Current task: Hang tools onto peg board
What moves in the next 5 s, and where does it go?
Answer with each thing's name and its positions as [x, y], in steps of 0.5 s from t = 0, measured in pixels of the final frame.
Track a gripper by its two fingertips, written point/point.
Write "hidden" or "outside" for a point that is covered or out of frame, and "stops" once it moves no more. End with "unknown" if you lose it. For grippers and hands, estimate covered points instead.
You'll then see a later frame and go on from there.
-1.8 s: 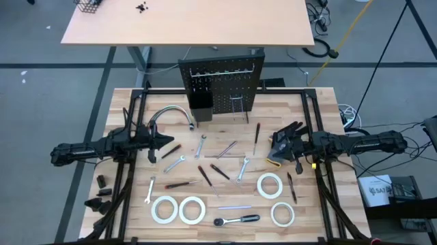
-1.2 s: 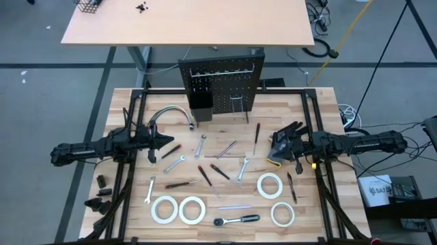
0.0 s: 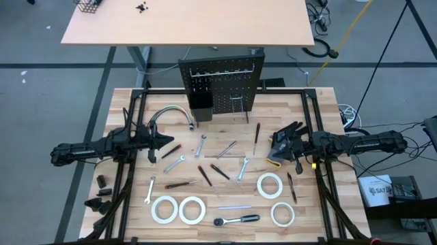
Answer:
robot's left gripper: [175, 140]/[175, 140] [175, 140]/[175, 140] [175, 140]/[175, 140] [175, 139]/[175, 139] [174, 137]/[174, 137] [174, 137]/[174, 137] [173, 134]/[173, 134] [177, 124]/[177, 124] [181, 119]/[183, 125] [183, 124]/[183, 131] [183, 128]/[183, 135]
robot's right gripper: [272, 157]/[272, 157] [272, 157]/[272, 157] [272, 157]/[272, 157] [271, 153]/[271, 153] [271, 151]/[271, 151] [272, 140]/[272, 140] [273, 131]/[273, 131] [262, 126]/[262, 126] [247, 131]/[248, 126] [228, 130]/[230, 120] [217, 134]/[219, 124]

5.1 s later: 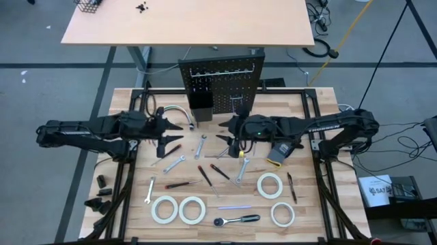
robot's left gripper: [183, 130]/[184, 137] [182, 139]/[182, 145] [182, 141]/[182, 147] [180, 152]/[179, 159] [186, 160]/[186, 166] [183, 166]/[184, 172] [181, 165]/[182, 171] [181, 168]/[182, 174] [183, 171]/[184, 178] [186, 178]/[186, 185] [189, 180]/[189, 187]
robot's right gripper: [216, 135]/[219, 125] [217, 140]/[219, 131] [214, 150]/[216, 142] [211, 157]/[214, 149] [217, 162]/[219, 153] [217, 168]/[219, 160] [213, 164]/[216, 157] [215, 170]/[219, 162] [229, 174]/[233, 167] [245, 185]/[251, 179] [260, 187]/[267, 183]

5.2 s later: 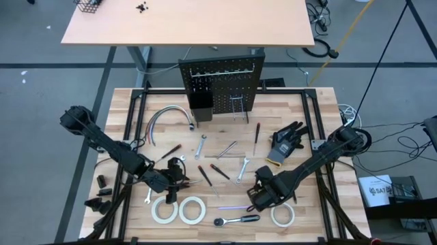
ratchet wrench with black handle: [237, 220] [237, 220] [237, 220] [237, 220] [237, 220] [237, 220] [237, 220] [237, 220] [237, 219] [234, 209] [227, 187]
robot's left gripper: [190, 181]/[190, 187] [191, 180]/[191, 187] [192, 177]/[192, 184] [188, 178]/[188, 184] [189, 180]/[189, 186] [188, 183]/[188, 190] [185, 189]/[184, 195] [183, 191]/[182, 198] [179, 193]/[178, 199] [182, 188]/[181, 195] [184, 165]/[184, 172]
robot's right gripper: [260, 187]/[269, 183] [259, 188]/[267, 184] [248, 191]/[255, 185] [231, 189]/[236, 181] [225, 186]/[229, 178] [226, 197]/[227, 187] [237, 220]/[236, 210] [231, 228]/[230, 217] [232, 222]/[232, 218] [233, 219]/[233, 217] [225, 186]/[225, 184]

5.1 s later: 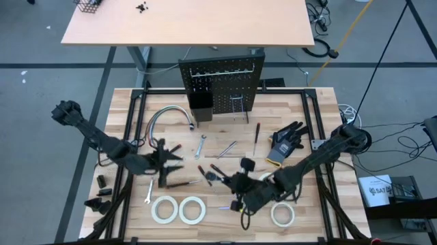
ratchet wrench with black handle: [226, 182] [206, 178] [203, 169] [201, 160] [199, 155] [199, 155] [198, 155] [198, 156] [198, 157] [195, 155] [187, 146]
robot's left gripper: [184, 158]/[184, 164] [184, 164]/[182, 171] [188, 151]/[187, 159] [192, 143]/[191, 153] [192, 149]/[190, 160] [189, 145]/[188, 157] [188, 144]/[186, 157] [188, 146]/[186, 158] [188, 148]/[186, 159] [189, 148]/[187, 158] [180, 134]/[180, 142]
robot's right gripper: [222, 180]/[223, 178] [199, 175]/[199, 173] [193, 159]/[193, 157] [193, 155]/[193, 153] [193, 154]/[193, 152] [193, 154]/[193, 152] [192, 154]/[192, 152] [192, 155]/[192, 153] [192, 156]/[192, 154] [192, 157]/[192, 151] [209, 153]/[209, 144]

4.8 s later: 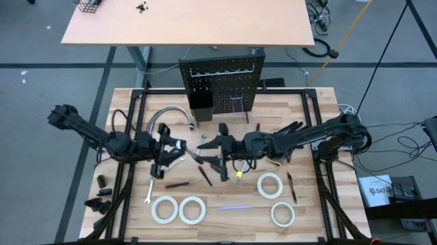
ratchet wrench with black handle: [190, 152] [182, 136] [178, 118] [184, 104] [186, 96] [186, 93] [187, 91] [188, 91] [190, 93] [191, 95] [192, 96]
robot's left gripper: [185, 141]/[184, 151] [177, 125]/[177, 133] [173, 106]/[177, 114] [176, 90]/[179, 97] [177, 82]/[179, 89] [178, 81]/[179, 87] [182, 80]/[184, 86] [183, 81]/[185, 87] [185, 83]/[187, 88] [190, 86]/[192, 91] [189, 86]/[192, 91]
robot's right gripper: [198, 155]/[198, 146] [226, 153]/[226, 145] [239, 138]/[242, 130] [246, 137]/[249, 129] [252, 135]/[254, 128] stops

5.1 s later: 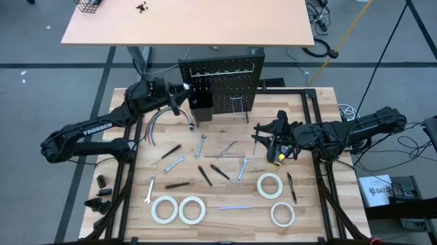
robot's left gripper: [189, 86]/[192, 92] [181, 82]/[186, 91] [165, 88]/[167, 97] [175, 122]/[173, 131] [182, 146]/[181, 156] [183, 161]/[183, 171] [184, 168]/[184, 179] [186, 168]/[185, 179] [186, 168]/[185, 179] [186, 168]/[185, 179] [197, 164]/[195, 173]
robot's right gripper: [251, 135]/[254, 129] [251, 135]/[254, 129] [250, 130]/[252, 123] [248, 142]/[248, 136] [232, 161]/[232, 155] [227, 186]/[227, 179] [238, 211]/[237, 204] [242, 209]/[241, 204] [242, 210]/[241, 206] [242, 210]/[242, 209] [234, 194]/[234, 194]

